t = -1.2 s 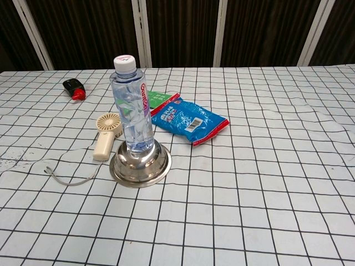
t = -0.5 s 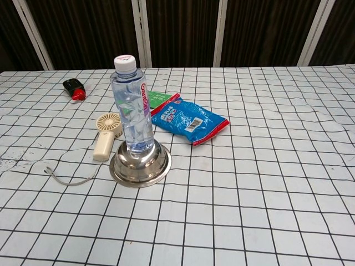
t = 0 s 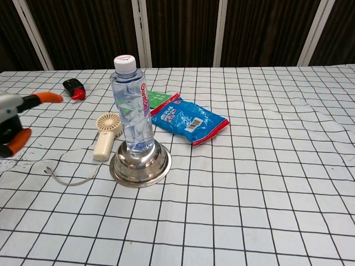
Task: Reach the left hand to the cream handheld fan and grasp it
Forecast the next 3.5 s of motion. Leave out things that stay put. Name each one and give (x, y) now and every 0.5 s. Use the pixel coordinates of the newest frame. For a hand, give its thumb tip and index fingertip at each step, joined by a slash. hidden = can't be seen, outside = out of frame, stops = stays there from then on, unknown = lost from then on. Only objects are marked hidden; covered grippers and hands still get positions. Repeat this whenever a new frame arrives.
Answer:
left robot hand: (29, 130)/(62, 99) (77, 142)/(100, 125) (85, 144)/(104, 131) (87, 145)/(106, 133) (88, 145)/(106, 132) (88, 146)/(106, 133) (84, 140)/(102, 115) (73, 123)/(91, 67)

